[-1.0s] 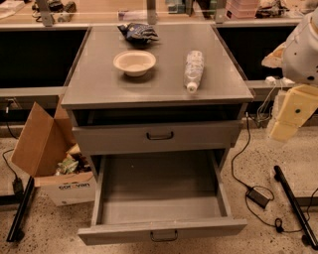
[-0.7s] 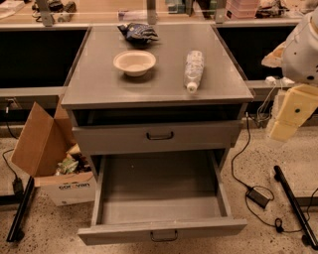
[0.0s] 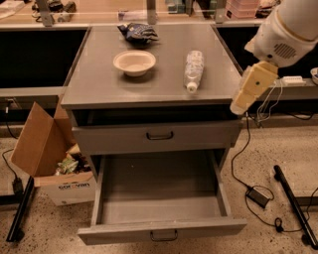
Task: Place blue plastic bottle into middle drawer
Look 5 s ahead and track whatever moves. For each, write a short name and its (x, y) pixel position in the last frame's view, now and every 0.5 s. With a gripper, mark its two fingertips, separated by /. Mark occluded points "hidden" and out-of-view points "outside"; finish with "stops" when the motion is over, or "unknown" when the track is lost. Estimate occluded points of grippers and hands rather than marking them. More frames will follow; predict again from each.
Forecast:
clear plastic bottle with blue label: (194, 70) (194, 70) (194, 70) (194, 70) (194, 70) (194, 70) (194, 70) (194, 71) (193, 70) (196, 65) (198, 57)
robot gripper with yellow fingers: (237, 111)/(237, 97) (219, 98)/(222, 88) (210, 92)/(215, 83) (196, 82)/(207, 74) (187, 75)/(202, 68) (179, 70)/(198, 63) (168, 67)/(195, 61) (171, 77)/(198, 70) (176, 80)/(198, 73) (185, 73)/(197, 66) (187, 67)/(197, 58)

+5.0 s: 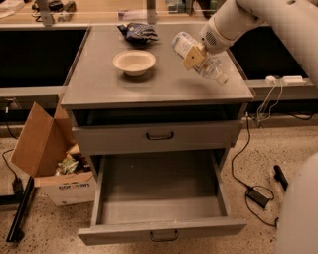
clear plastic bottle with blue label: (198, 57) (196, 61) (198, 76) (200, 94) (198, 108) (189, 148) (183, 182) (186, 197) (187, 205) (190, 205) (192, 205)
robot gripper with yellow fingers: (187, 67)/(197, 58) (185, 72)/(195, 62) (187, 89)/(196, 75) (189, 108)/(197, 91) (187, 122)/(194, 104) (181, 161)/(187, 146) (177, 194)/(182, 181) (180, 209)/(186, 197) (181, 216)/(188, 204) (179, 214)/(189, 203) (177, 213)/(190, 201)

